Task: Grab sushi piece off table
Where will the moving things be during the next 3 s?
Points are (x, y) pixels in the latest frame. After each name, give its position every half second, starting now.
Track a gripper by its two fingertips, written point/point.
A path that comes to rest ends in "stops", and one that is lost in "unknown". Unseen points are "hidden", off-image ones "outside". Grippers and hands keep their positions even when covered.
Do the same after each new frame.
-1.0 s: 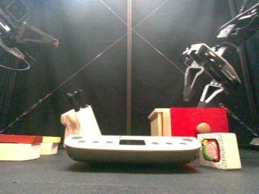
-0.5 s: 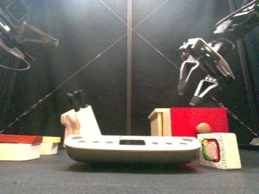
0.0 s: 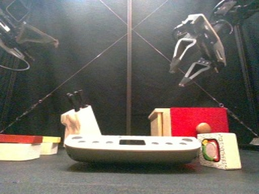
left gripper: (57, 43)/(34, 60) (57, 44)/(33, 60) (57, 44)/(33, 61) (56, 46)/(32, 62) (55, 48)/(32, 63) stops
right gripper: (172, 72)/(181, 86) (195, 66)/(204, 80) (213, 60)/(223, 75) outside outside outside outside

